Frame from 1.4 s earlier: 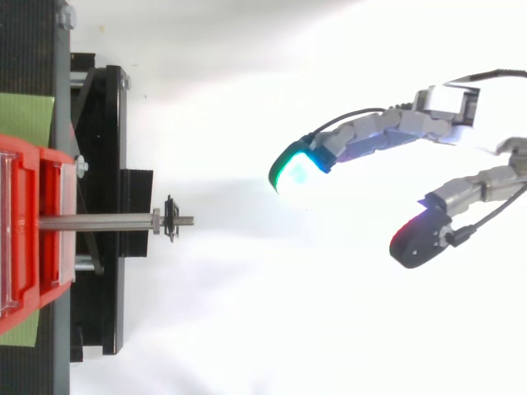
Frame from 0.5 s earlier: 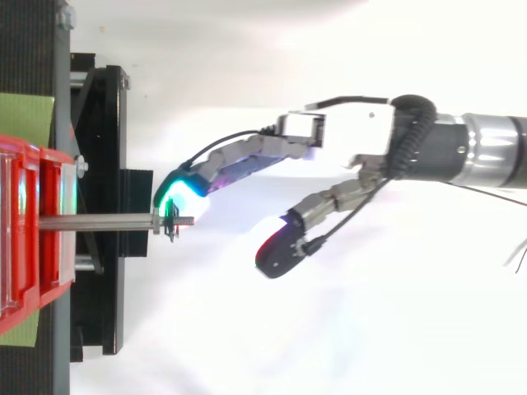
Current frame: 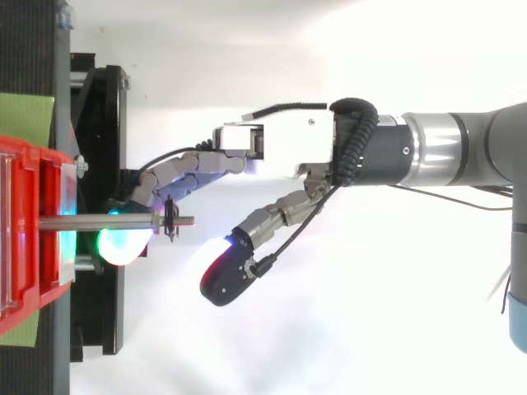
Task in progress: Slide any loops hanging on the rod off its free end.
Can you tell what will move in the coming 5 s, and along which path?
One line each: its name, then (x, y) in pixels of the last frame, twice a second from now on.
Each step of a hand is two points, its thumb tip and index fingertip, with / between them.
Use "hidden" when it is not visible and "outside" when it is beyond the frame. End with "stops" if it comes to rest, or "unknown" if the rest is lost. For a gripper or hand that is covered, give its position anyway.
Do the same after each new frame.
robot hand with glowing fingertips: (198, 287)/(118, 261) (203, 284)/(126, 259) (209, 280)/(134, 258) (209, 273)/(139, 253) (204, 269)/(143, 252) (198, 269)/(147, 255) (191, 268)/(151, 259) (192, 271)/(155, 261) (196, 270)/(156, 258) (198, 239)/(162, 221) (198, 249)/(161, 233)

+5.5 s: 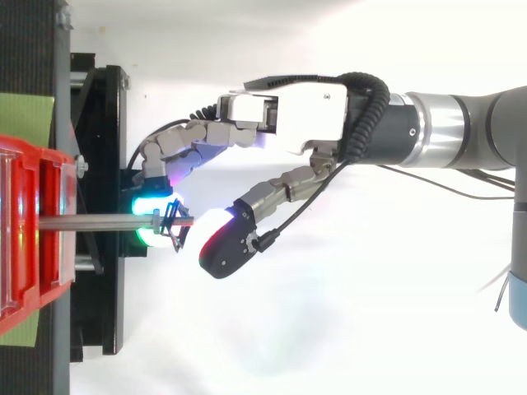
black square loop: (174, 222) (174, 220) (179, 222) (182, 224) (184, 223) (189, 203) (204, 175) (238, 148) (260, 121) (269, 104) (278, 113)
black square loop: (179, 227) (179, 225) (183, 225) (186, 225) (187, 225) (192, 204) (207, 177) (240, 150) (264, 123) (272, 104) (282, 112)
black square loop: (171, 218) (170, 217) (173, 219) (176, 222) (178, 220) (184, 201) (201, 174) (237, 145) (261, 118) (270, 101) (280, 110)
robot hand with glowing fingertips: (194, 259)/(158, 243) (189, 262)/(155, 252) (185, 265)/(164, 254) (186, 260)/(168, 251) (189, 260)/(172, 254) (197, 235)/(180, 233) (216, 204)/(201, 205) (252, 177)/(240, 180) (271, 148)/(258, 160) (268, 134)/(249, 146) (270, 147)/(248, 150)

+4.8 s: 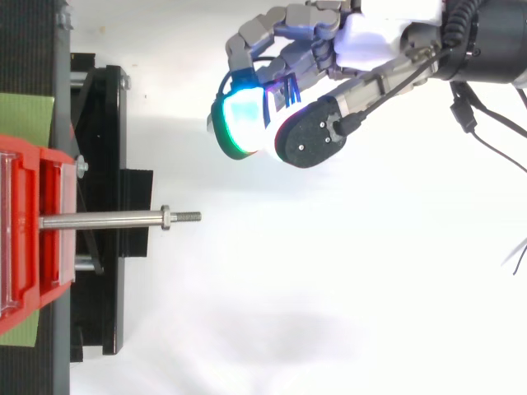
black square loop: (279, 111) (278, 115) (276, 119) (274, 123) (272, 124) (270, 126) (271, 132) (274, 142) (275, 145) stops
black square loop: (282, 110) (281, 114) (279, 118) (278, 122) (275, 124) (273, 126) (273, 131) (277, 141) (279, 144) stops
black square loop: (281, 109) (279, 112) (277, 116) (276, 120) (274, 122) (271, 123) (272, 128) (275, 138) (277, 142) stops
robot hand with glowing fingertips: (270, 146)/(248, 149) (269, 149)/(247, 152) (267, 153)/(247, 154) (266, 156)/(246, 157) (264, 151)/(248, 160) (261, 145)/(251, 162) (262, 149)/(251, 166) (267, 169)/(249, 171) (268, 174)/(249, 172) (267, 174)/(249, 172) (268, 171)/(254, 173)

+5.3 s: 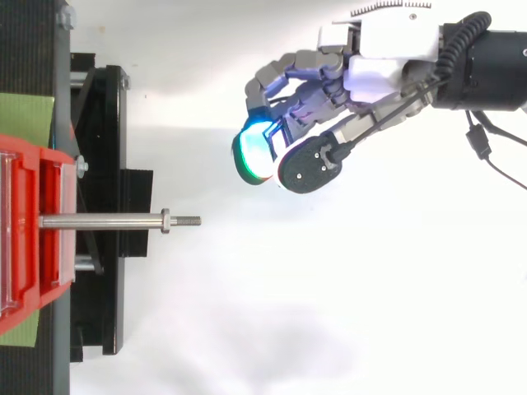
black square loop: (282, 151) (292, 149) (291, 146) (304, 146) (308, 147) (310, 148) (306, 146) (307, 150) (305, 148) (303, 146) (305, 153)
black square loop: (286, 151) (295, 147) (294, 144) (307, 144) (311, 145) (312, 146) (307, 142) (310, 146) (309, 142) (307, 139) (311, 149)
black square loop: (284, 147) (294, 145) (292, 141) (305, 141) (309, 142) (310, 143) (305, 139) (309, 142) (307, 139) (304, 136) (308, 145)
robot hand with glowing fingertips: (273, 174)/(265, 175) (281, 172)/(274, 173) (279, 163)/(272, 170) (293, 170)/(280, 168) (296, 171)/(284, 169) (296, 169)/(287, 171) (290, 157)/(286, 170) (295, 170)/(285, 170) (291, 158)/(286, 170) (287, 146)/(287, 170) (299, 172)/(287, 170)

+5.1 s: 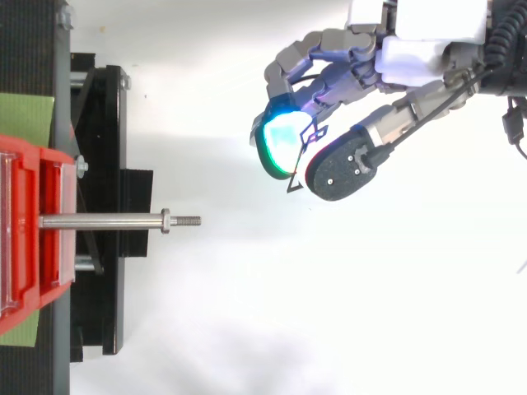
black square loop: (306, 155) (304, 147) (304, 148) (303, 152) (300, 159) (305, 145) (306, 149) (306, 133) (307, 118) (307, 126) (308, 120)
black square loop: (312, 152) (308, 139) (308, 139) (309, 145) (310, 156) (310, 140) (311, 147) (313, 131) (315, 114) (314, 123) (315, 116)
black square loop: (310, 147) (305, 136) (305, 135) (306, 140) (308, 151) (303, 134) (306, 141) (305, 125) (305, 109) (310, 114) (307, 109)
robot hand with glowing fingertips: (302, 179)/(287, 170) (287, 136)/(287, 170) (285, 133)/(287, 170) (290, 152)/(287, 170) (300, 176)/(287, 170) (285, 128)/(286, 167) (296, 165)/(286, 166) (290, 128)/(288, 156) (285, 90)/(291, 146) (294, 132)/(291, 143) (290, 109)/(292, 142)

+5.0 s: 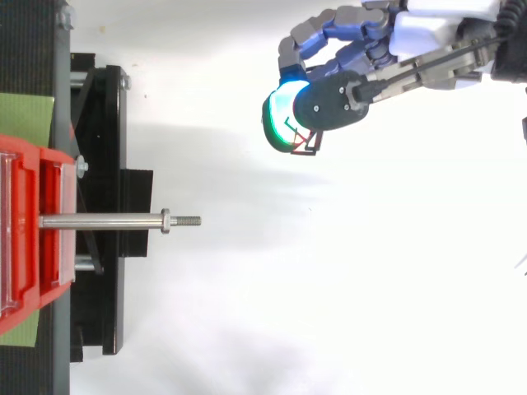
black square loop: (308, 120) (307, 119) (306, 118) (306, 113) (306, 114) (322, 125) (345, 133) (367, 134) (378, 135) stops
black square loop: (315, 116) (314, 116) (313, 115) (312, 112) (311, 112) (327, 123) (350, 130) (371, 131) (383, 131) stops
black square loop: (307, 109) (308, 108) (310, 108) (306, 97) (309, 99) (327, 113) (350, 121) (371, 122) (381, 119) (381, 124) (381, 127)
robot hand with glowing fingertips: (290, 109)/(292, 142) (292, 117)/(293, 140) (294, 125)/(293, 138) (287, 92)/(293, 135) (290, 102)/(293, 133) (309, 131)/(308, 144) (330, 141)/(331, 153) (348, 137)/(352, 155) (352, 112)/(363, 156) (356, 141)/(360, 155) (360, 154)/(360, 155)

